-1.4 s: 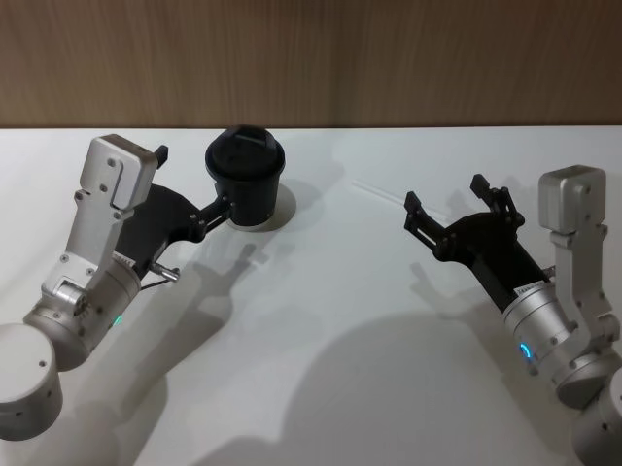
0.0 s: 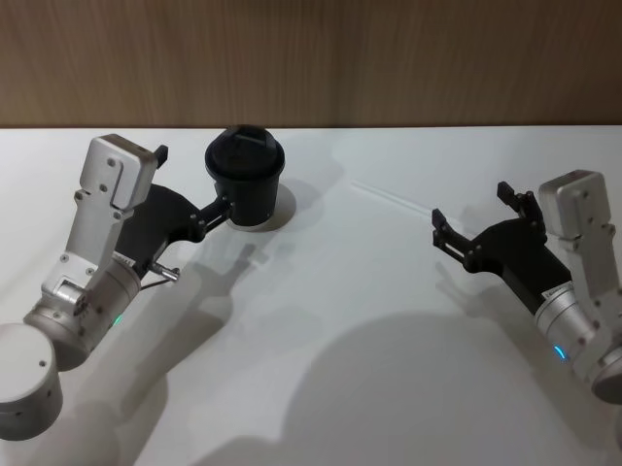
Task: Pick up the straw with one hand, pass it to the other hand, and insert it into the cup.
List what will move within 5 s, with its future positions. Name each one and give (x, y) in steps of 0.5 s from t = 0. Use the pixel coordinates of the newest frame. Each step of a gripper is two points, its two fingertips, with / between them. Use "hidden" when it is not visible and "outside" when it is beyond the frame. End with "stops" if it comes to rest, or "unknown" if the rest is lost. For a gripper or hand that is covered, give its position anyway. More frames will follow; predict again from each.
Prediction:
translucent white straw: (410, 205) (410, 205) (410, 205) (410, 205) (410, 205) (410, 205) (410, 205) (410, 205) (410, 205) (414, 206) (423, 192)
robot's right gripper: (438, 214)/(501, 187) (412, 234)/(466, 196) (406, 226)/(454, 189) (419, 214)/(467, 179) (427, 215)/(474, 182) (434, 209)/(481, 181) (430, 218)/(476, 191) (428, 227)/(473, 201) (436, 223)/(464, 207) (444, 226)/(451, 221) (447, 228)/(449, 227)

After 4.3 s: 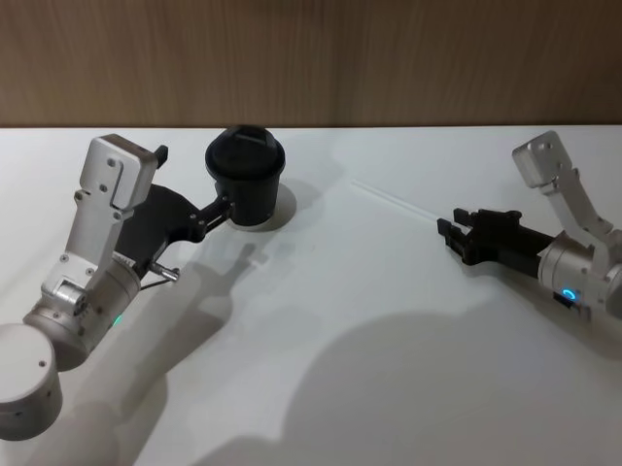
translucent white straw: (410, 206) (421, 207) (425, 170) (421, 114) (396, 51) (352, 37) (319, 34) (306, 31) stops
robot's left gripper: (165, 149)/(230, 183) (165, 149)/(230, 183) (165, 149)/(230, 183) (165, 149)/(230, 183) (165, 149)/(230, 183) (165, 149)/(230, 183) (164, 146)/(229, 179) (165, 123)/(229, 153) (167, 85)/(224, 111) (180, 45)/(221, 68) (206, 19)/(226, 32)
robot's right gripper: (441, 224)/(456, 214) (447, 228)/(449, 227) (451, 210)/(453, 209) (454, 145)/(455, 144) (425, 80)/(427, 79) (379, 69)/(381, 67) (345, 63)/(347, 61) (336, 60)/(338, 58) stops

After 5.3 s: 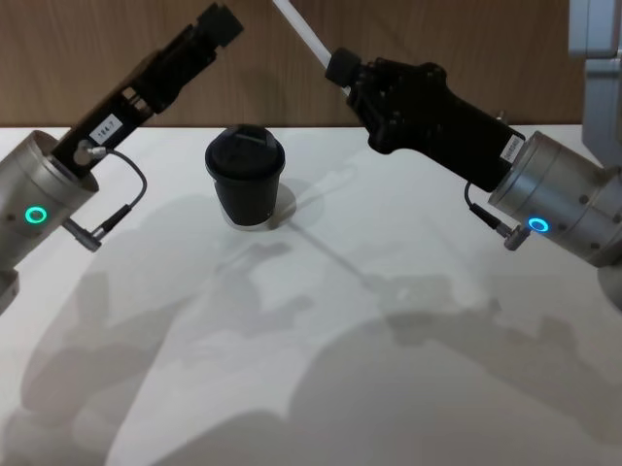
translucent white straw: (302, 30) (302, 30) (302, 30) (302, 30) (302, 30) (302, 30) (303, 31) (297, 36) (279, 44) (255, 49) (234, 52)
robot's left gripper: (223, 8)/(234, 13) outside outside outside outside outside outside outside outside outside outside
robot's right gripper: (332, 59)/(334, 57) (332, 59)/(334, 57) (332, 59)/(334, 57) (332, 59)/(334, 57) (332, 59)/(334, 57) (332, 59)/(334, 57) (326, 60)/(335, 52) (310, 68)/(342, 41) (302, 78)/(353, 35) stops

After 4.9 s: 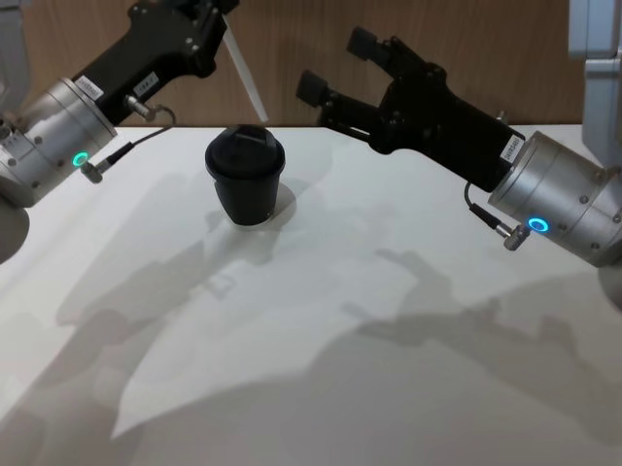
translucent white straw: (235, 50) (232, 57) (227, 63) (223, 67) (226, 74) (226, 81) (229, 85) (231, 112) (230, 146) stops
robot's left gripper: outside (234, 7)/(237, 9) (231, 15)/(234, 17) (231, 23)/(234, 25) (236, 36)/(238, 38) (237, 43)/(239, 45) (240, 52)/(242, 54) (240, 57)/(250, 64) (211, 50)/(246, 72) (168, 58)/(225, 87) (168, 94)/(220, 122)

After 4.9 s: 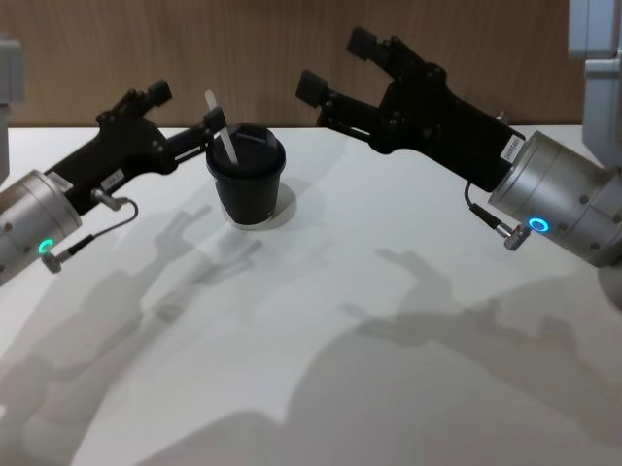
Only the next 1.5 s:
robot's left gripper: (167, 87)/(220, 114) (173, 123)/(221, 151) (181, 139)/(229, 169) (185, 144)/(234, 175)
robot's right gripper: (302, 78)/(353, 34) (302, 98)/(353, 52) (313, 136)/(361, 88) (319, 152)/(366, 103)

